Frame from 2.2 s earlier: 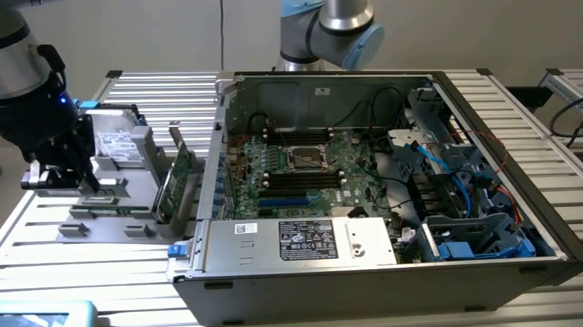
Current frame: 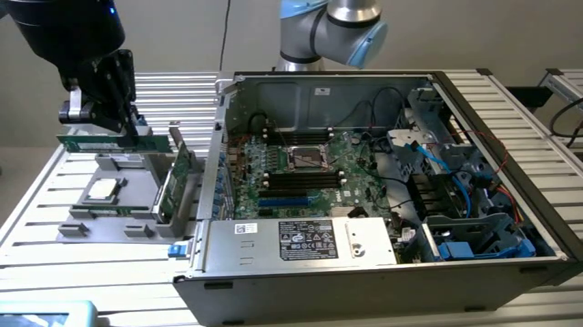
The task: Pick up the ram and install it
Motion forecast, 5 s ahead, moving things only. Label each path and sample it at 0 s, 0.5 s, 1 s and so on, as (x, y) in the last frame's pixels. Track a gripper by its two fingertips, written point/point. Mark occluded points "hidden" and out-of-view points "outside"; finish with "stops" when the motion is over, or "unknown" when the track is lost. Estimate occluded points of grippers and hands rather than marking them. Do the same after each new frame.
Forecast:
green RAM stick: (115, 144) (132, 143) (150, 141) (171, 139) (188, 138) (209, 136) (226, 135) (239, 134) (252, 134) (264, 133) (276, 132)
gripper: (131, 142)/(131, 144) (148, 140)/(148, 142) (167, 138)/(166, 140) (186, 138)/(185, 140) (204, 137)/(204, 139) (223, 136)/(223, 138) (241, 134)/(241, 136) (254, 132)/(254, 133) (262, 132)/(262, 134) (275, 133)/(275, 134) (289, 131)/(289, 133)

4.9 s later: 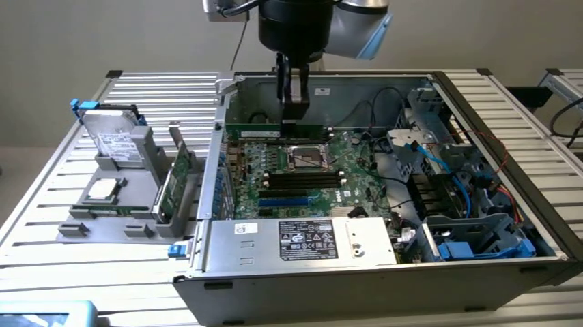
green RAM stick: (274, 133) (282, 131) (291, 128) (294, 128) (296, 128) (297, 128) (299, 128) (301, 127) (303, 125) stops
gripper: (286, 131)/(286, 133) (299, 130)/(299, 132) (304, 127)/(304, 129) (305, 123)/(305, 125) (307, 123)/(308, 124) (309, 126)/(310, 128) (310, 126)/(310, 128) (310, 125)/(311, 126) (315, 124)/(315, 125) stops

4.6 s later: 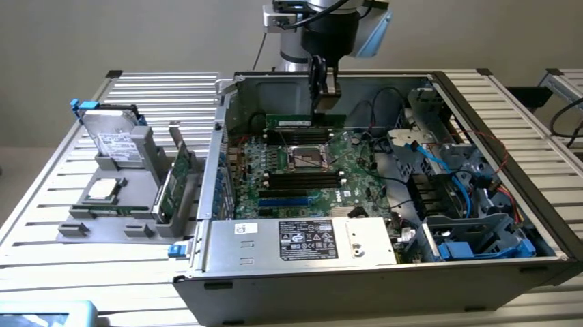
green RAM stick: (306, 122) (306, 122) (306, 122) (306, 122) (305, 126) (306, 128) (306, 130) (306, 133) (306, 136) (305, 140) (305, 144)
gripper: (316, 121)/(316, 122) (316, 120)/(316, 121) (316, 120)/(316, 121) (316, 121)/(316, 122) (316, 124)/(316, 125) (316, 127)/(316, 128) (316, 129)/(317, 130) (316, 131)/(316, 132) (316, 135)/(316, 136) (315, 139)/(315, 140) (315, 143)/(315, 144)

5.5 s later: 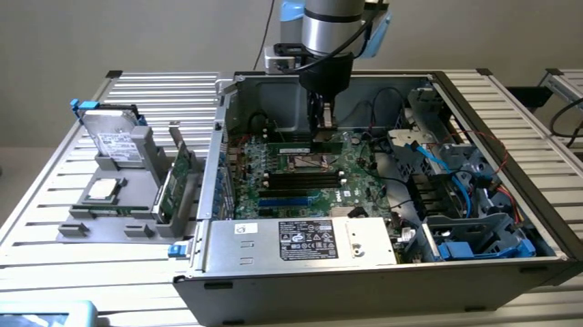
green RAM stick: (305, 149) (305, 152) (305, 156) (305, 160) (305, 164) (306, 166) (306, 168) (306, 170) stops
gripper: (315, 148)/(315, 149) (314, 152)/(315, 153) (314, 156)/(314, 157) (314, 159)/(314, 160) (315, 163)/(315, 165) (314, 166)/(315, 167) (315, 168)/(315, 169) (315, 170)/(315, 171) stops

